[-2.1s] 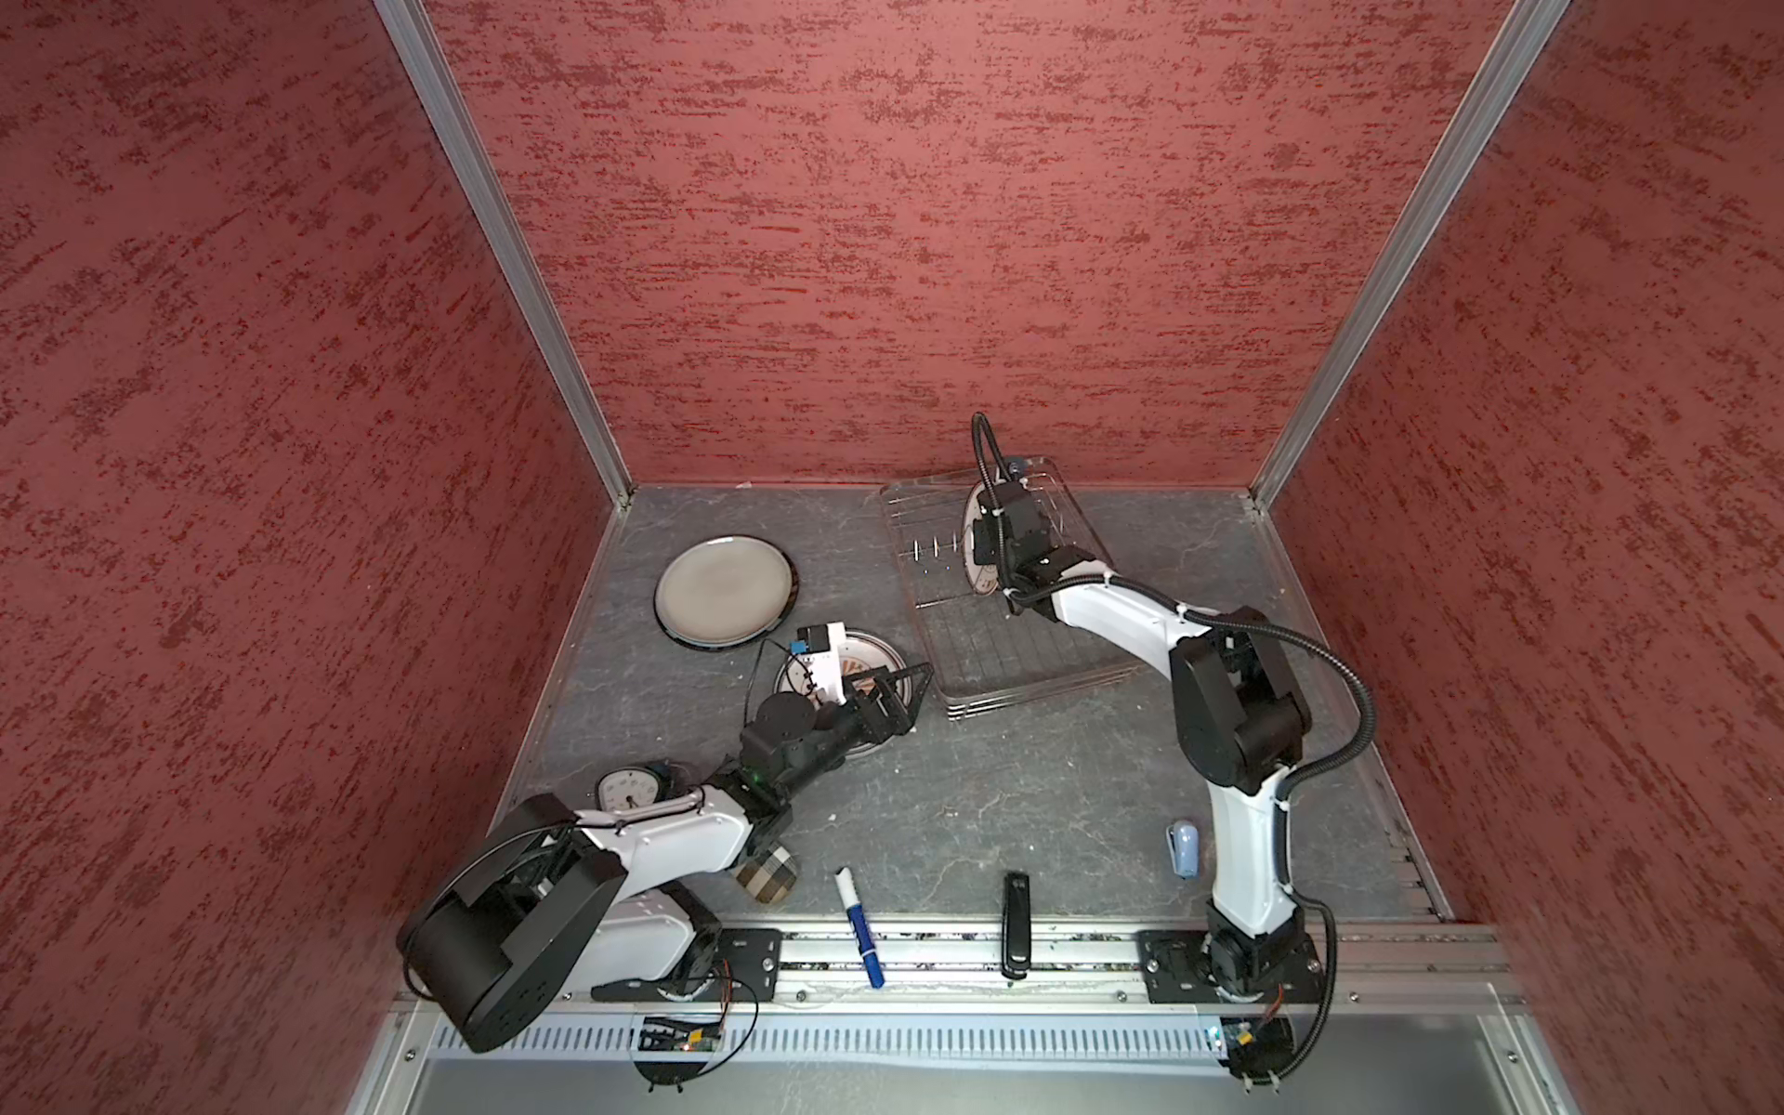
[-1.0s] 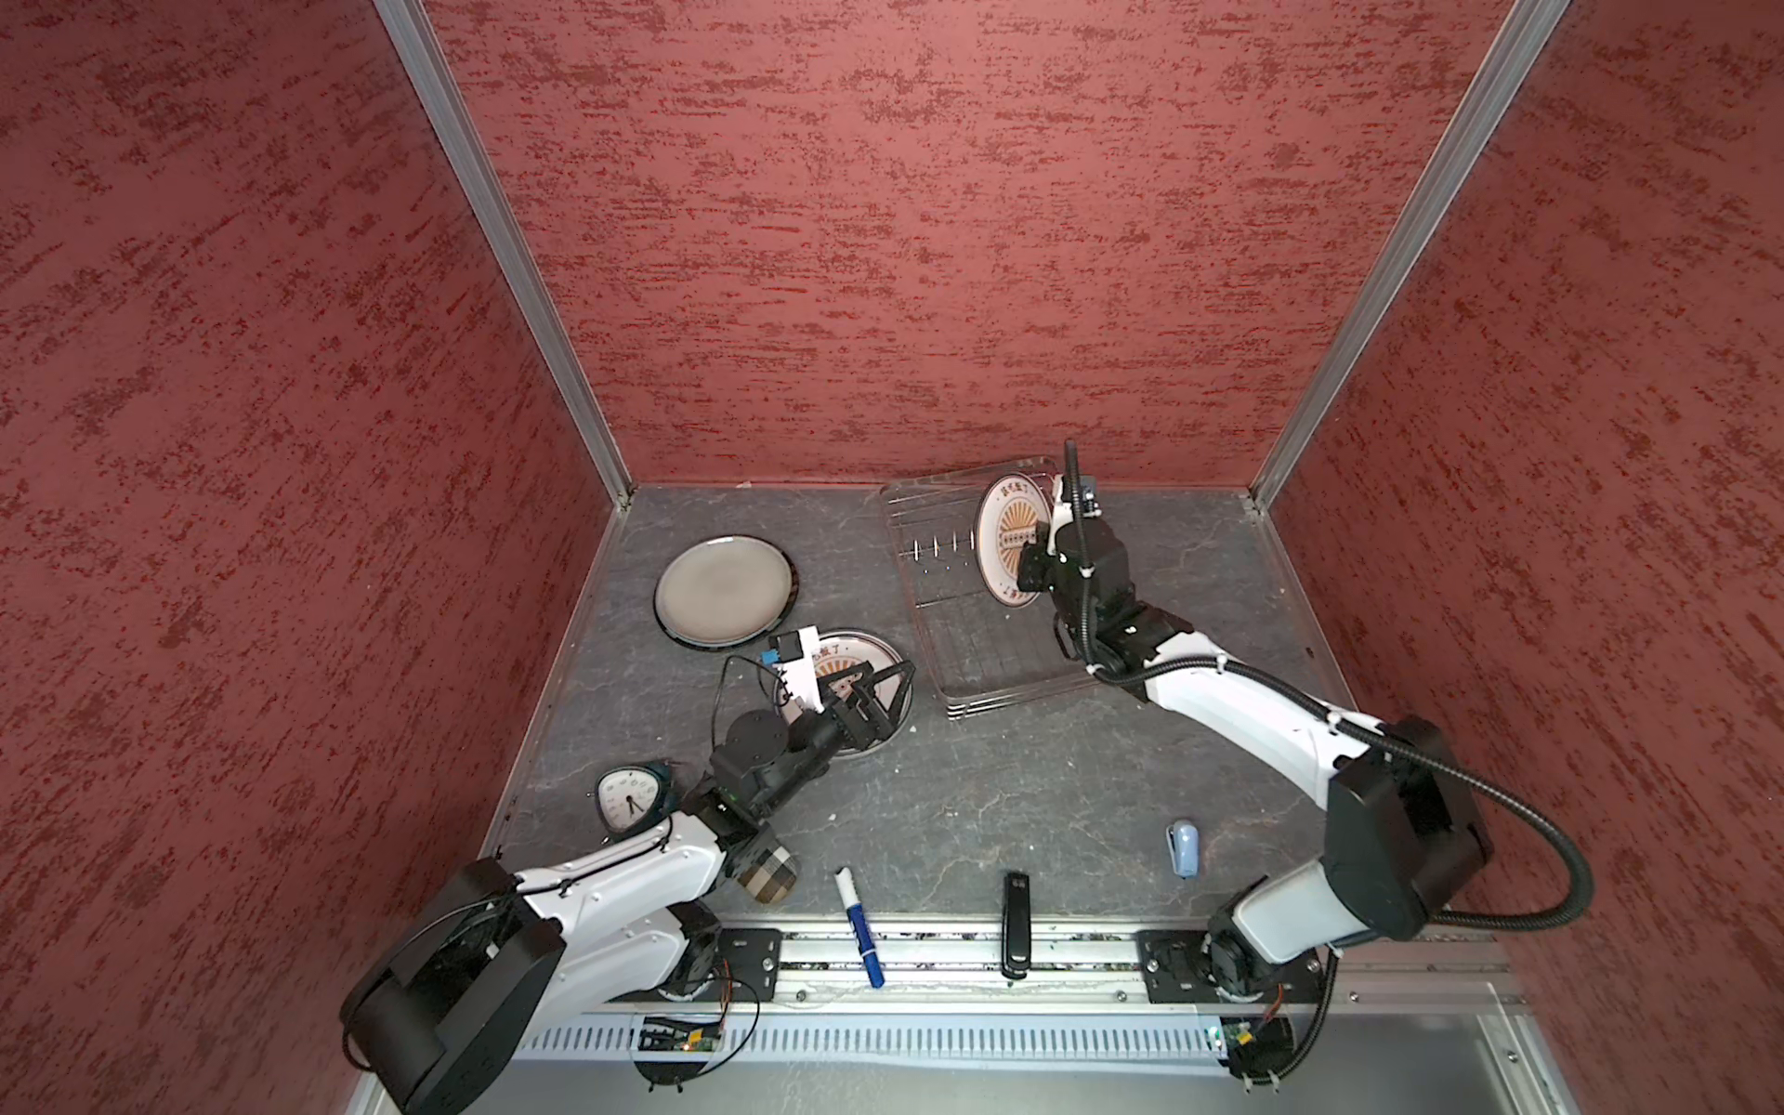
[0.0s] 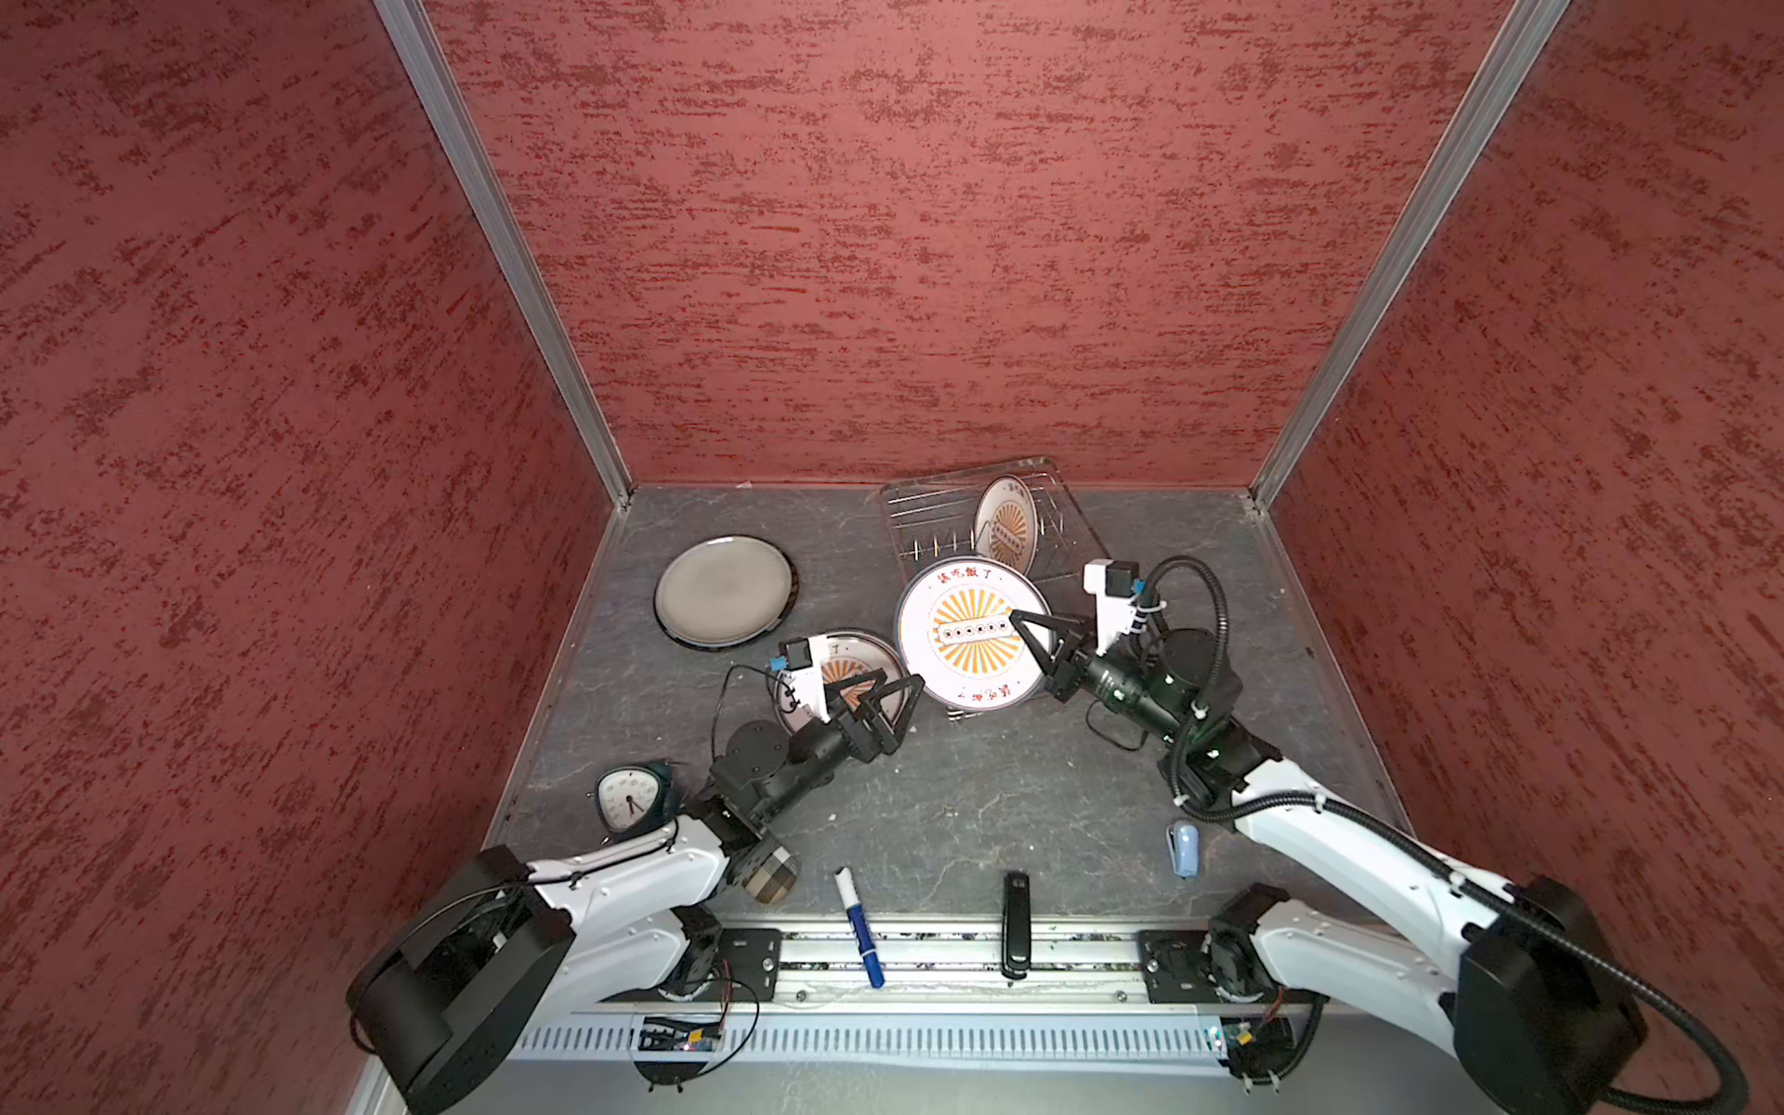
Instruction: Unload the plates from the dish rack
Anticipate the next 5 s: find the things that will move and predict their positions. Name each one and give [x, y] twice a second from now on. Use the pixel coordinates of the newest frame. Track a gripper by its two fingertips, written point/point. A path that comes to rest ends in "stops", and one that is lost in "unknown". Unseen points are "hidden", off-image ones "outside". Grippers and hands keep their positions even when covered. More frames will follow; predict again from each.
white plate with orange sunburst: [973, 633] [964, 663] [958, 672] [954, 675] [949, 674] [926, 666] [890, 662] [858, 670] [834, 685] [829, 698] [831, 701]
robot's left gripper: [886, 674]/[922, 680] [904, 680]/[917, 685] [913, 688]/[919, 692] [914, 691]/[917, 693] [911, 693]/[914, 694] [888, 688]/[891, 688] [859, 692]/[862, 692] [825, 700]/[827, 698] [808, 715]/[811, 712] [811, 728]/[812, 724] [811, 732]/[813, 728]
robot's right gripper: [1011, 615]/[1014, 614] [1003, 643]/[1005, 641] [995, 647]/[996, 644] [990, 648]/[992, 645] [984, 655]/[995, 641] [986, 654]/[1013, 630] [975, 674]/[1002, 644] [913, 684]/[948, 646] [870, 667]/[910, 631] [858, 682]/[901, 647] [859, 687]/[905, 651]

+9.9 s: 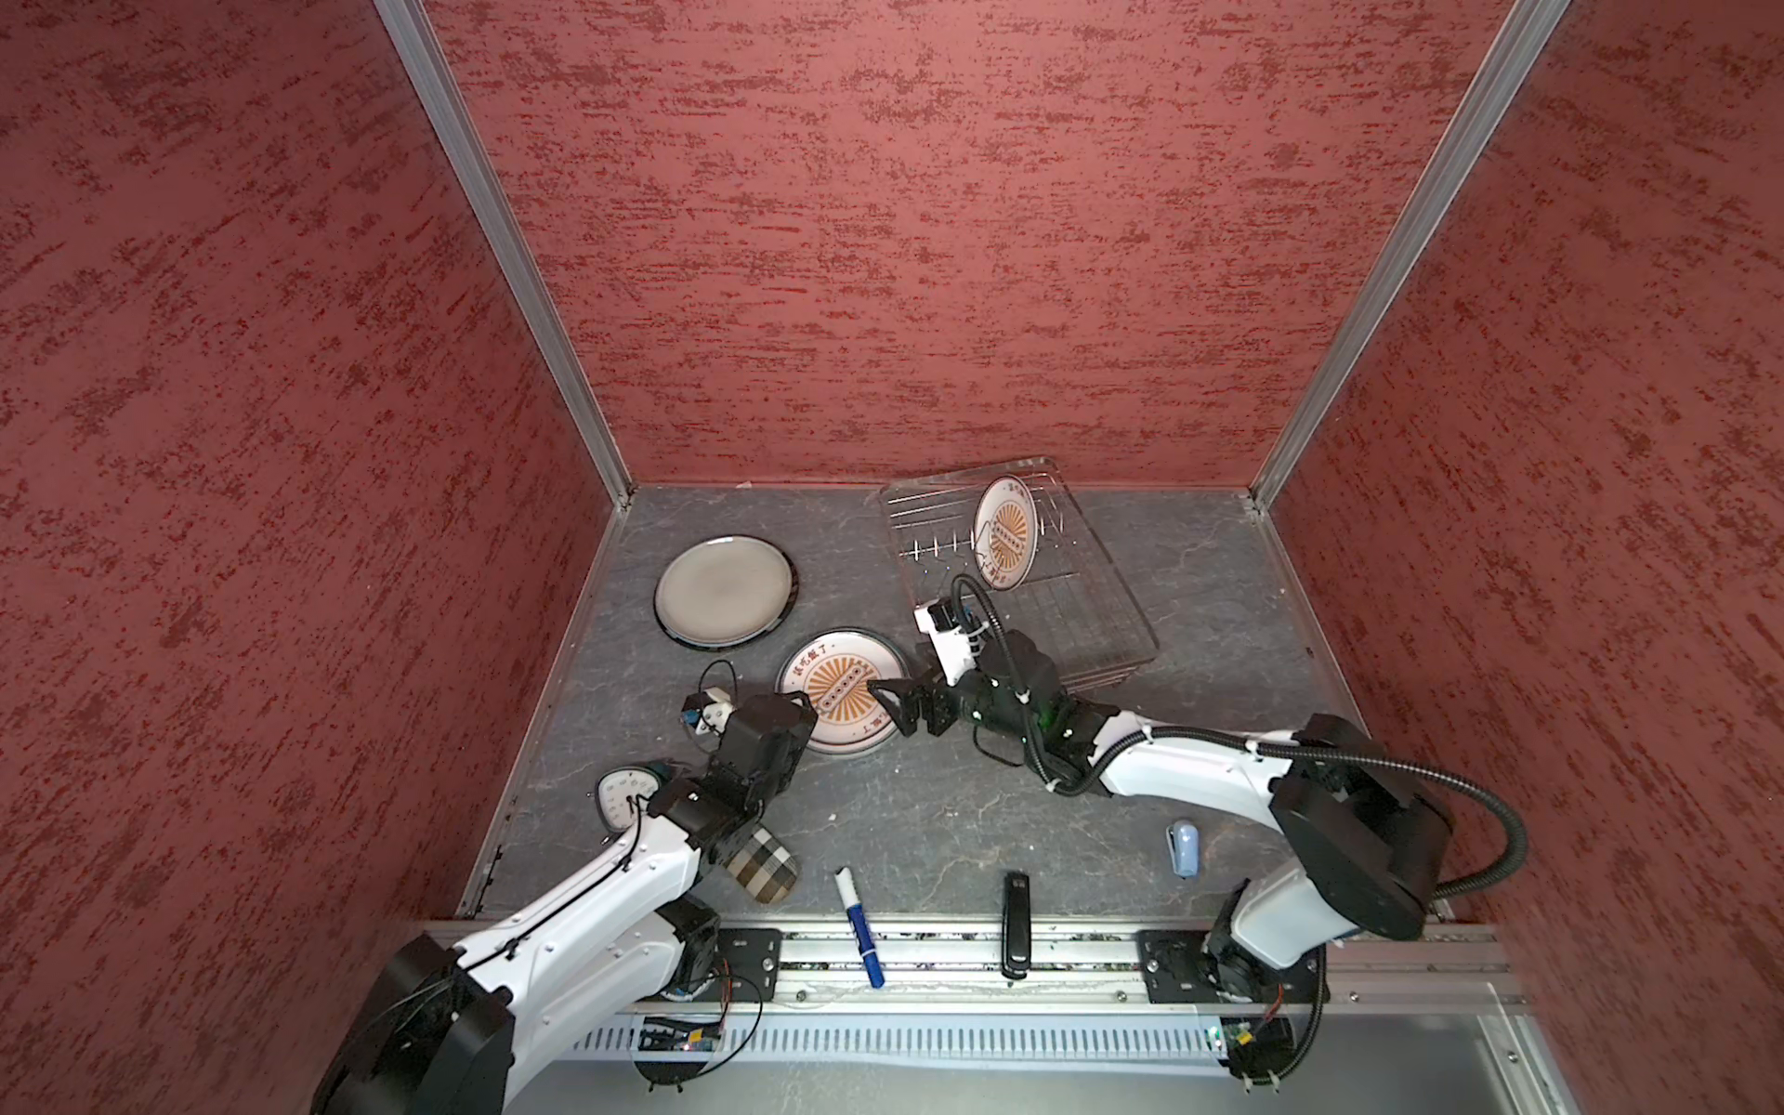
white plate with orange sunburst: [1006, 532] [1006, 532] [1006, 532] [1006, 532] [1006, 532] [1005, 532] [1007, 531] [1030, 517] [1050, 529] [1040, 583] [1009, 640]
robot's left gripper: [789, 730]/[804, 696] [790, 738]/[823, 687] [856, 691]/[896, 690] [875, 687]/[914, 699] [869, 683]/[909, 694] [868, 683]/[909, 694] [865, 683]/[907, 693] [859, 680]/[901, 690] [857, 685]/[897, 697] [867, 690]/[903, 710] [887, 701]/[915, 735]
robot's right gripper: [868, 686]/[915, 652] [891, 650]/[944, 625] [985, 532]/[1046, 532] [1017, 525]/[1047, 527] [1029, 523]/[1040, 523] [1026, 526]/[1034, 526] [1024, 520]/[1028, 520] [1052, 507]/[1057, 507] [1081, 529]/[1087, 529] [1077, 586]/[1081, 586] [1058, 637]/[1059, 635]

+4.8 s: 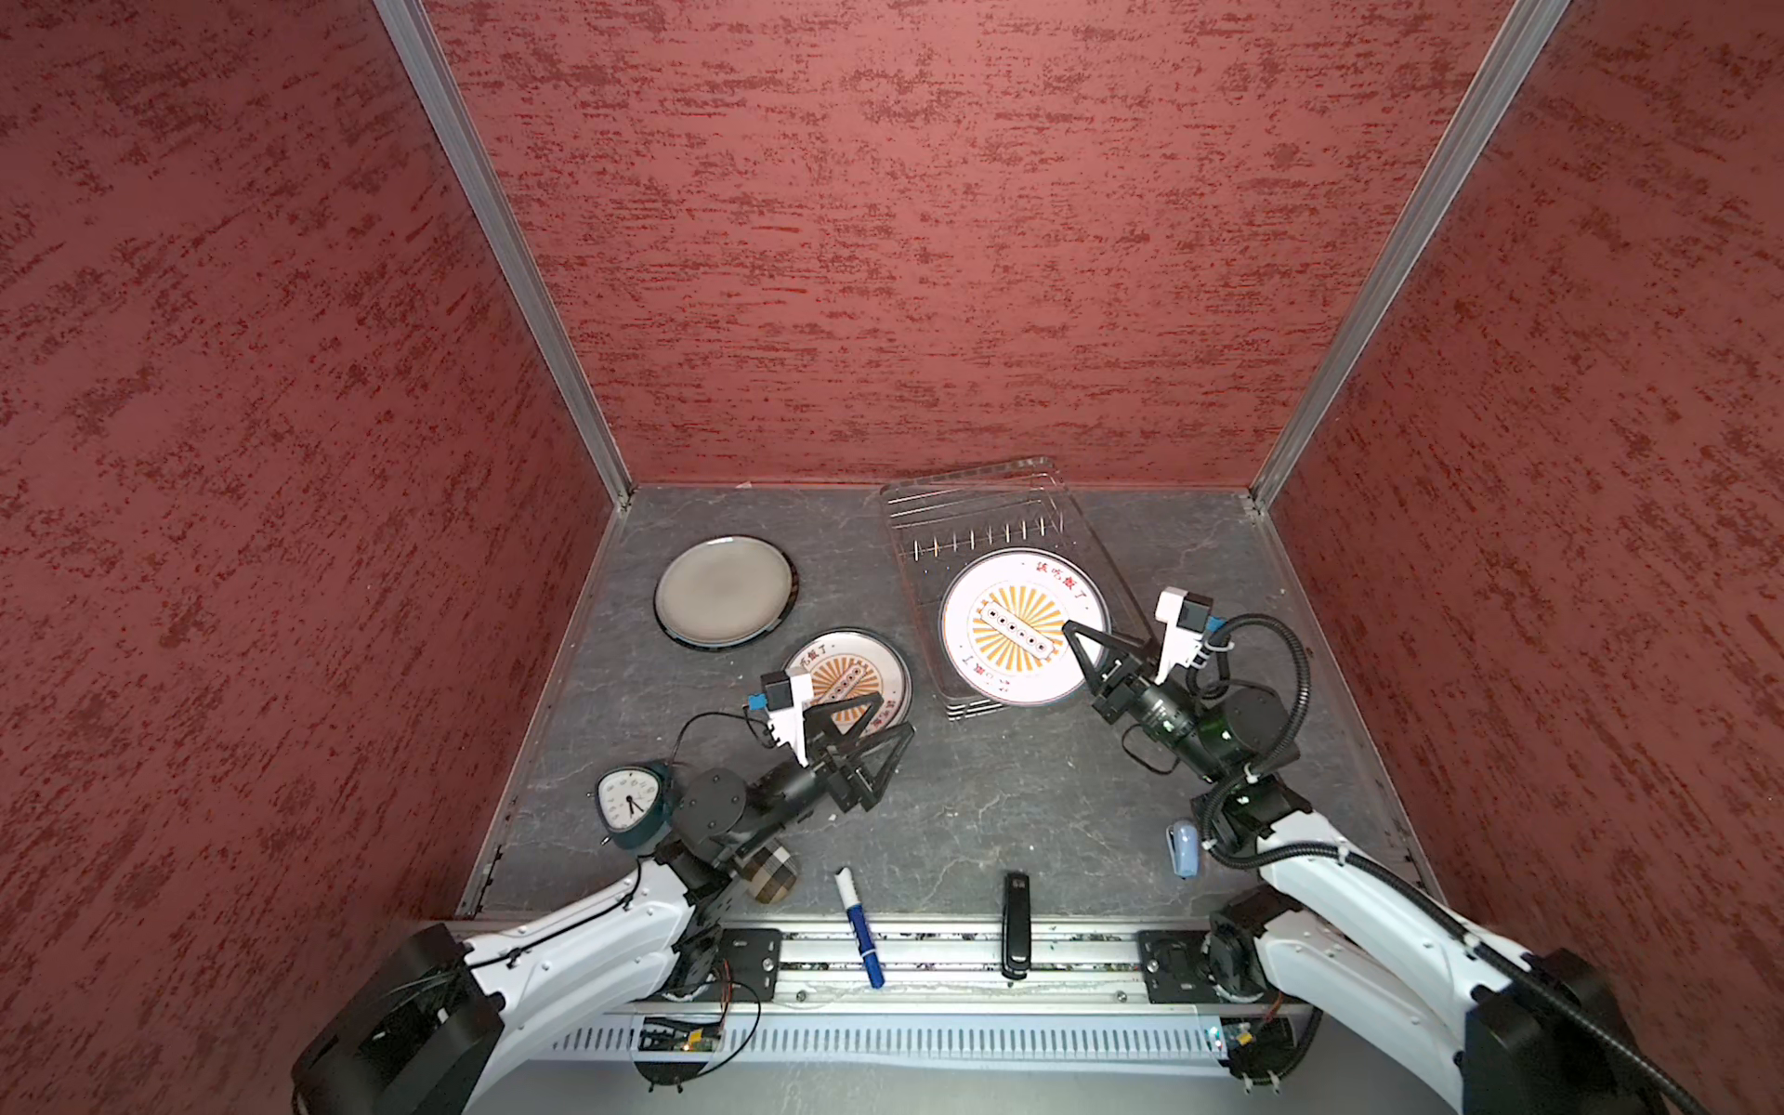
white plate with orange sunburst: [1023, 624] [981, 672] [974, 677] [969, 678] [962, 673] [948, 669] [881, 647] [832, 669] [826, 682] [828, 694] [828, 697]
robot's left gripper: [882, 698]/[911, 729] [902, 705]/[927, 735] [925, 708]/[934, 717] [929, 707]/[931, 709] [928, 706]/[930, 708] [907, 703]/[910, 705] [855, 693]/[857, 693] [810, 713]/[812, 711] [808, 726]/[809, 722] stops
robot's right gripper: [1065, 624]/[1067, 623] [1024, 659]/[1025, 657] [1017, 664]/[1018, 661] [1012, 664]/[1013, 661] [998, 673]/[1003, 659] [976, 683]/[994, 648] [956, 690]/[976, 650] [905, 689]/[939, 645] [882, 688]/[928, 646] [870, 696]/[919, 652] [867, 695]/[917, 652]

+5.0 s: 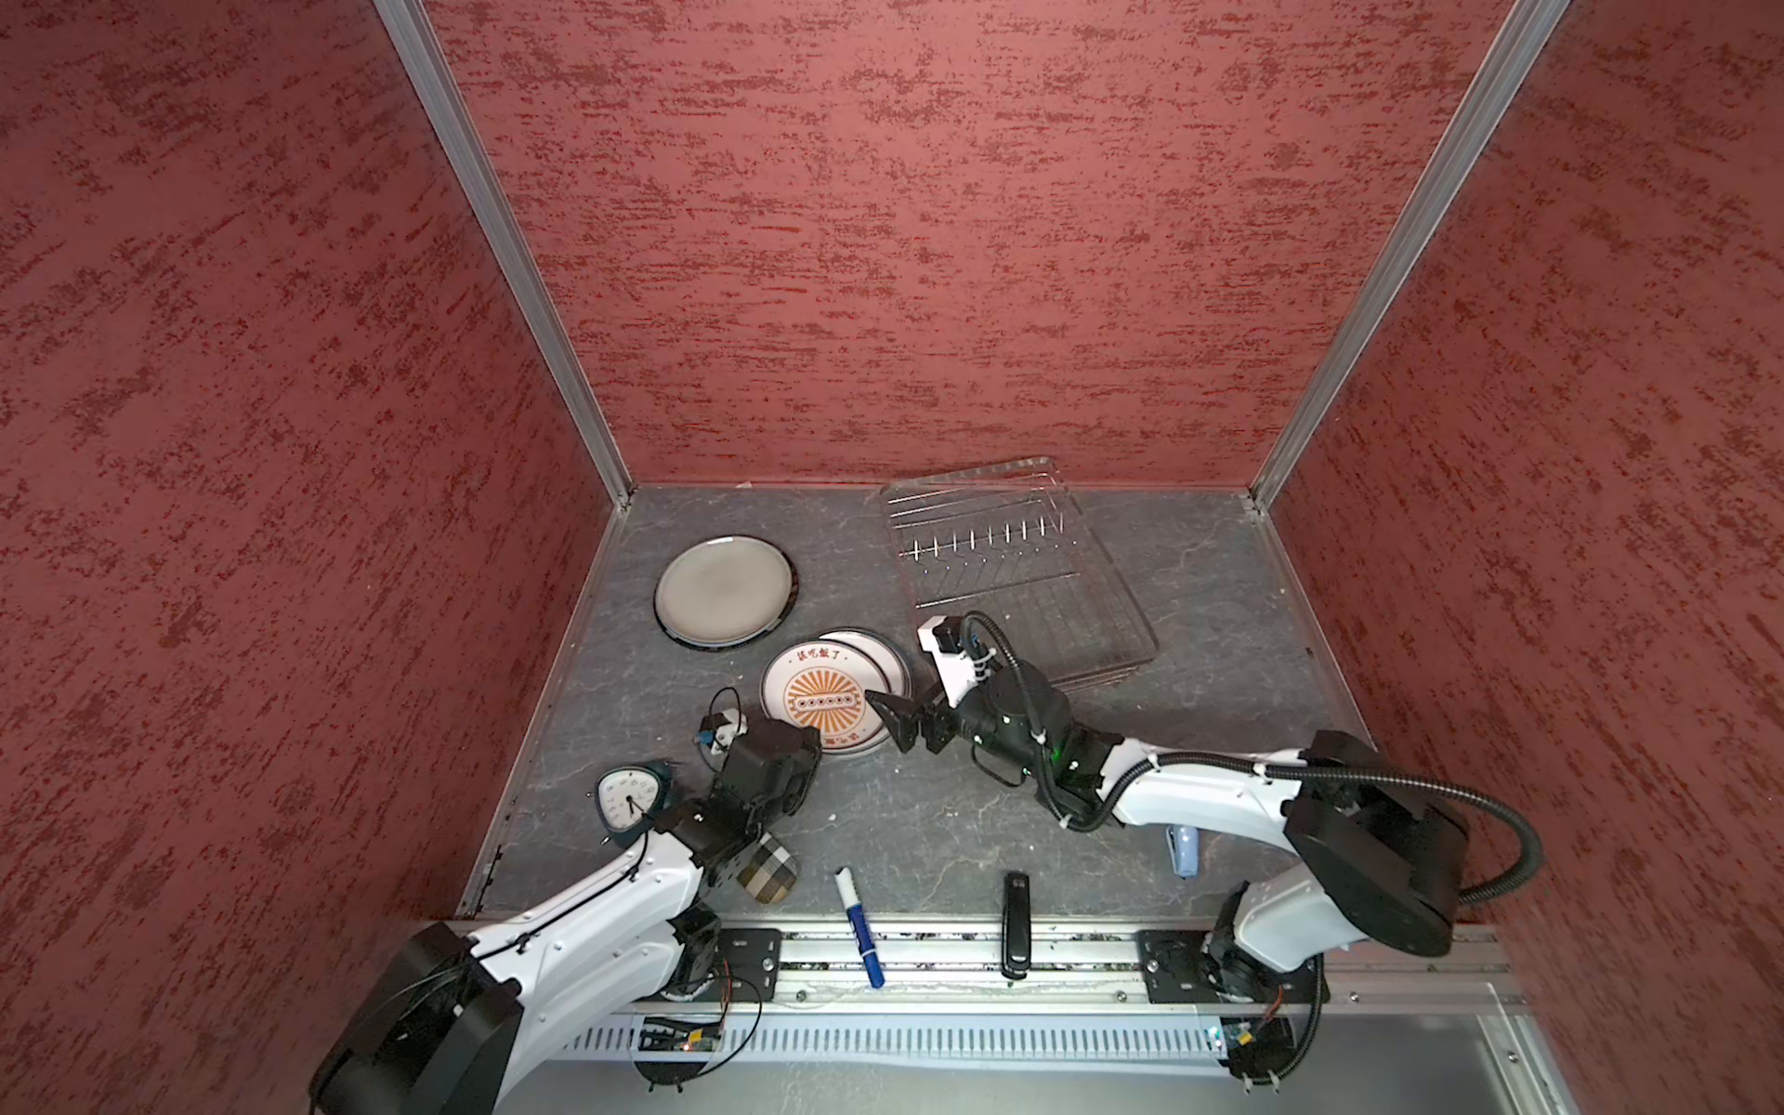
robot's left gripper: [815, 736]/[816, 731] [809, 743]/[818, 718] [810, 746]/[823, 716] [825, 738]/[840, 708] [832, 745]/[852, 706] [831, 746]/[851, 703] stops

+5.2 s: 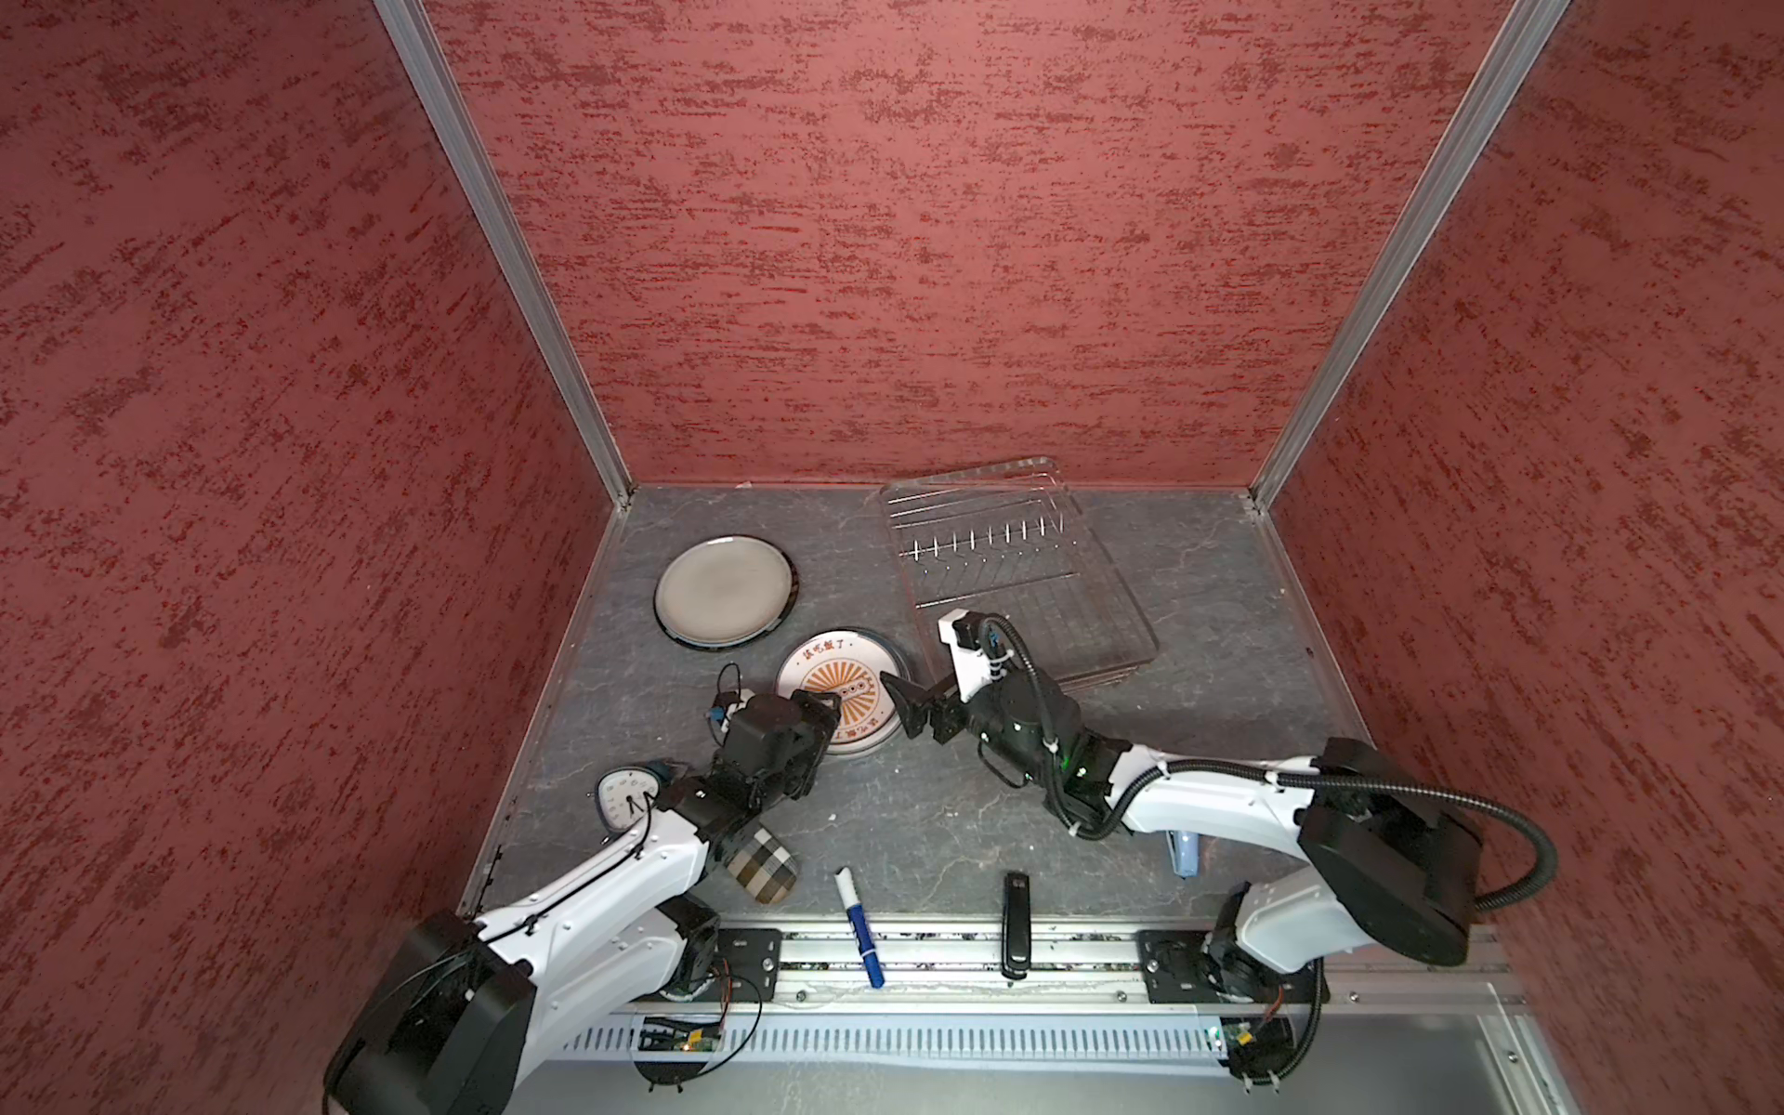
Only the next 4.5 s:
robot's left gripper: [818, 744]/[838, 698] [809, 743]/[831, 687] [782, 741]/[807, 687] [710, 653]/[764, 618] [629, 651]/[702, 617] [627, 676]/[695, 643] [639, 651]/[703, 622] [650, 637]/[716, 614] [673, 635]/[739, 621] [680, 622]/[746, 610]
robot's right gripper: [881, 677]/[937, 639] [885, 677]/[942, 640] [951, 657]/[1012, 633] [1111, 608]/[1177, 626] [1198, 625]/[1268, 657] [1201, 643]/[1273, 672] [1185, 629]/[1258, 651] [1178, 624]/[1249, 643] stops

